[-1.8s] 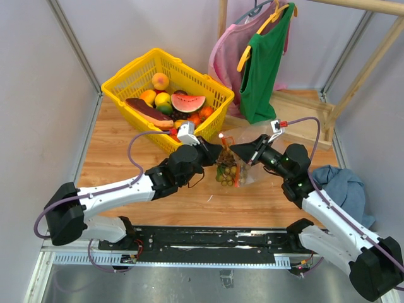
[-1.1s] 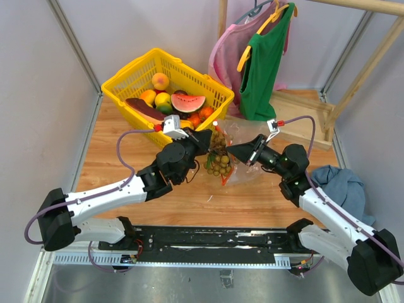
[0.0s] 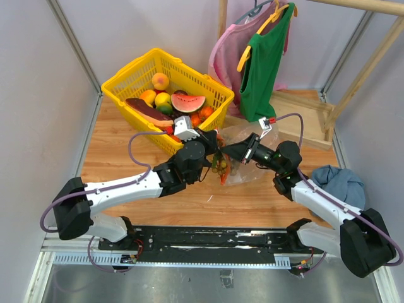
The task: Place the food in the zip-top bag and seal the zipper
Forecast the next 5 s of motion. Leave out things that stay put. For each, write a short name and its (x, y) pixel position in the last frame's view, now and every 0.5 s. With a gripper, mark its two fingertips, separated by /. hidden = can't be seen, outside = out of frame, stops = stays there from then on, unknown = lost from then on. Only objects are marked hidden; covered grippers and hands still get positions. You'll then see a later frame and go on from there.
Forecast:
clear zip-top bag with orange zipper: (246, 154) (246, 154) (246, 154) (247, 157) (248, 158) (244, 159) (241, 161) (238, 162) (236, 168) (233, 174) (233, 173)
bunch of brown longans with leaf: (220, 159) (222, 160) (221, 160) (219, 161) (220, 164) (221, 167) (223, 170) stops
robot's left gripper: (214, 130)/(215, 130) (217, 137)/(217, 137) (212, 131)/(212, 131) (209, 135)/(209, 135) (207, 140)/(208, 140) (219, 144)/(219, 144) (226, 141)/(226, 141) (225, 137)/(225, 137) (218, 130)/(218, 130) (214, 137)/(223, 134) (201, 143)/(213, 140)
robot's right gripper: (220, 149)/(221, 149) (222, 150)/(222, 150) (222, 152)/(222, 152) (222, 153)/(222, 153) (222, 153)/(223, 153) (224, 156)/(224, 156) (225, 155)/(225, 155) (223, 155)/(223, 155) (222, 154)/(222, 154) (224, 154)/(224, 154) (227, 153)/(227, 153)

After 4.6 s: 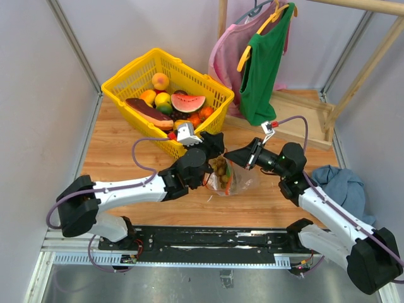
clear zip-top bag with orange zipper: (232, 174) (233, 173) (234, 171) (234, 167) (234, 164) (236, 162) (237, 159) (242, 152) (241, 152) (246, 153) (246, 153)
bunch of brown longans with leaf: (222, 172) (223, 172) (224, 171) (228, 168) (230, 167) (230, 168) (232, 167) (239, 159) (237, 162) (244, 160) (244, 160)
robot's left gripper: (211, 136)/(222, 132) (200, 153)/(213, 151) (205, 167)/(213, 166) (211, 166)/(211, 166) (225, 145)/(226, 145) (226, 149)/(226, 149) (226, 145)/(226, 145) (226, 143)/(226, 143) (211, 127)/(225, 129) (179, 105)/(195, 103) (182, 121)/(200, 121)
robot's right gripper: (225, 154)/(225, 154) (227, 153)/(227, 152) (228, 152)/(228, 152) (232, 152)/(232, 152) (253, 145)/(253, 145) (256, 148)/(258, 148) (257, 150)/(258, 150) (257, 143)/(258, 143) (256, 143)/(256, 143) (257, 141)/(257, 141) (255, 140)/(255, 140)

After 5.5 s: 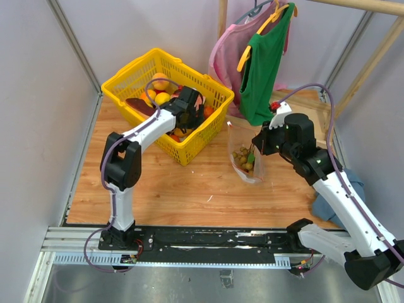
orange bell pepper: (182, 129) (182, 129) (183, 129) (184, 127) (185, 127) hidden hidden (177, 105) (185, 108) (214, 131) (228, 143)
robot's left gripper: (179, 126)/(198, 127) (174, 125)/(193, 127) (175, 125)/(192, 126) (179, 124)/(187, 124) (174, 126)/(193, 124) (172, 131)/(191, 129) (170, 126)/(187, 123) (172, 124)/(189, 120) (179, 113)/(196, 112) (212, 135)/(228, 143) (228, 145)/(242, 154)
robot's right gripper: (253, 140)/(253, 140) (251, 141)/(251, 141) (250, 141)/(250, 141) (250, 141)/(251, 141) (250, 142)/(251, 142) (250, 142)/(250, 142) (249, 143)/(249, 142) (250, 142)/(250, 142) (248, 143)/(249, 143) (246, 144)/(246, 144) (245, 144)/(245, 144)

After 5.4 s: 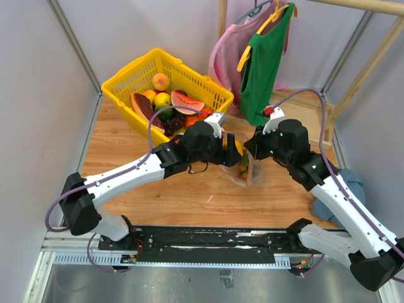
clear zip-top bag with orange zipper: (242, 160) (239, 164) (236, 168) (236, 166) (235, 163) (236, 160) (238, 160) (240, 157) (243, 159) (246, 166) (245, 168)
bunch of brown longans with leaf: (242, 169) (242, 172) (241, 174) (239, 171) (237, 167) (238, 167) (240, 165) (241, 165) (244, 166) (251, 167) (249, 169)
orange bell pepper: (232, 149) (228, 155) (224, 162) (225, 165) (226, 168) (228, 166) (230, 165) (231, 162) (233, 160) (242, 173) (240, 177)
robot's left gripper: (225, 153)/(241, 157) (222, 146)/(242, 150) (220, 141)/(241, 145) (205, 148)/(224, 150) (213, 170)/(215, 170) (227, 152)/(227, 152) (225, 164)/(225, 164) (227, 156)/(228, 156) (225, 154)/(226, 154) (215, 148)/(226, 150) (181, 119)/(199, 119)
robot's right gripper: (244, 144)/(245, 144) (241, 144)/(242, 144) (240, 146)/(240, 146) (242, 144)/(242, 144) (243, 144)/(244, 144) (255, 142)/(256, 142) (249, 151)/(256, 149) (255, 159)/(255, 159) (265, 154)/(265, 154) (259, 154)/(259, 154) (259, 153)/(259, 153)

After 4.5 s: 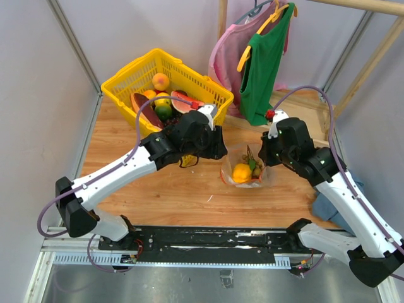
yellow bell pepper: hidden hidden hidden hidden hidden hidden hidden (182, 127) (198, 124) (226, 155) (229, 158)
robot's left gripper: (215, 149)/(226, 151) (181, 119)/(200, 120) (173, 119)/(191, 119) (180, 135)/(197, 137) (184, 142)/(200, 143) (187, 143)/(200, 143) (181, 134)/(194, 134) (172, 120)/(187, 119) (191, 117)/(204, 123) (227, 149)/(236, 165) (235, 149)/(244, 165)
robot's right gripper: (259, 154)/(259, 154) (259, 153)/(259, 153) (258, 152)/(258, 152) (258, 152)/(258, 152) (257, 153)/(257, 153) (256, 153)/(256, 153) (256, 153)/(256, 153) (254, 153)/(255, 153) (252, 152)/(252, 152) (250, 153)/(250, 153) (248, 153)/(248, 153)

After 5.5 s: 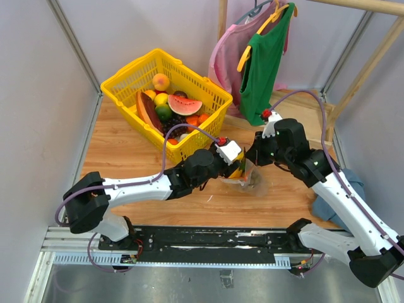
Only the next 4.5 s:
clear zip-top bag with orange zipper: (244, 172) (244, 172) (244, 171) (244, 170) (243, 167) stops
bunch of brown longans with leaf: (250, 178) (251, 178) (252, 178) (252, 177) (247, 176) (240, 175) (242, 174) (243, 174) stops
yellow bell pepper: (233, 160) (233, 159) (233, 159) (233, 157) (229, 156) (224, 154) (228, 153) (229, 154) stops
robot's left gripper: (228, 147)/(239, 160) (225, 145)/(242, 161) (215, 158)/(233, 165) (219, 172)/(220, 172) (234, 150)/(234, 150) (227, 153)/(228, 153) (221, 152)/(222, 152) (219, 149)/(226, 151) (202, 124)/(220, 128) (179, 115)/(199, 114)
robot's right gripper: (245, 155)/(245, 155) (246, 156)/(246, 156) (248, 155)/(248, 155) (248, 154)/(249, 154) (257, 157)/(257, 157) (262, 157)/(263, 157) (266, 154)/(266, 154) (263, 153)/(263, 153) (259, 152)/(260, 152) (258, 152)/(259, 151)

